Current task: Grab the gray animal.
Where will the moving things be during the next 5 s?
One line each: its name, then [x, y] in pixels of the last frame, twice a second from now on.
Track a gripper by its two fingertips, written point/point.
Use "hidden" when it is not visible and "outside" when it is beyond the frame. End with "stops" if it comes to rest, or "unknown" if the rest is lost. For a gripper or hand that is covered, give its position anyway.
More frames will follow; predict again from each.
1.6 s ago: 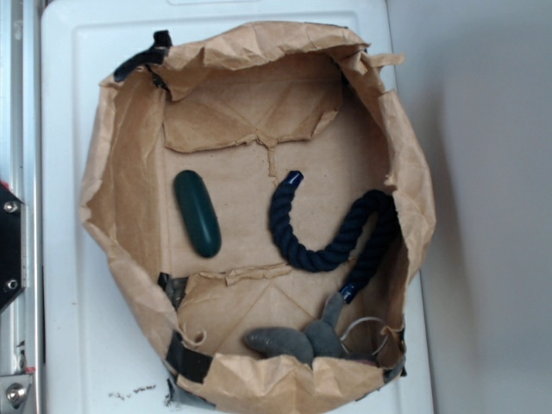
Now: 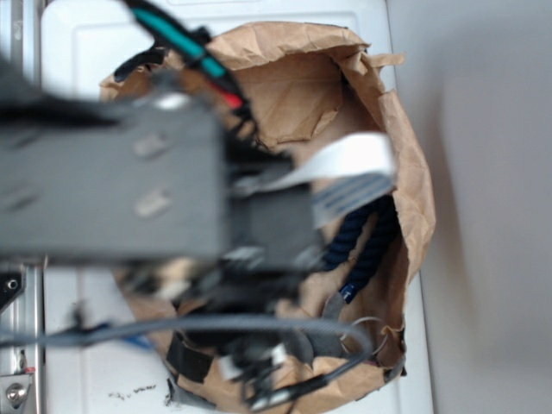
robot's right gripper: [212, 256]/[239, 363] [240, 237]/[256, 341] [248, 226]/[271, 323] [266, 216]/[287, 303] [232, 257]/[249, 337] [253, 295]/[277, 378] [251, 332]/outside [261, 333]/outside [274, 336]/outside [267, 344]/outside [278, 349]/[292, 400]

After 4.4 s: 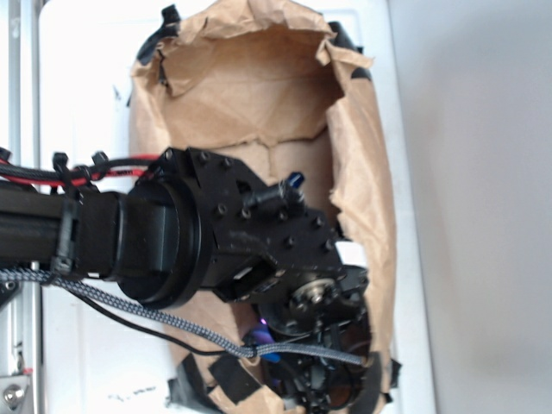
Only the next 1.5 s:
robot's right gripper: [266, 344]/outside [278, 348]/[292, 401] [295, 312]/[318, 354] [318, 210]/[348, 245]

